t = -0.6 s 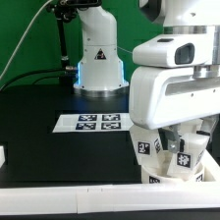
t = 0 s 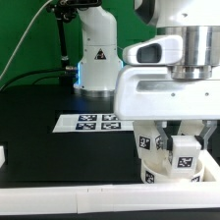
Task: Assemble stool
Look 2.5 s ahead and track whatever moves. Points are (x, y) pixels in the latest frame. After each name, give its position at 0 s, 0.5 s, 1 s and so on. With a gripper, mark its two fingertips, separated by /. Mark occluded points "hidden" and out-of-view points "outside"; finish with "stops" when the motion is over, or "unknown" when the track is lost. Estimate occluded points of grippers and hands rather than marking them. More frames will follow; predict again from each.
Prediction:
gripper: (171, 149)/(195, 149) (158, 149)/(181, 153) (149, 146)/(165, 153) (146, 140)/(150, 148) (147, 137)/(147, 146) (152, 108)/(153, 118)

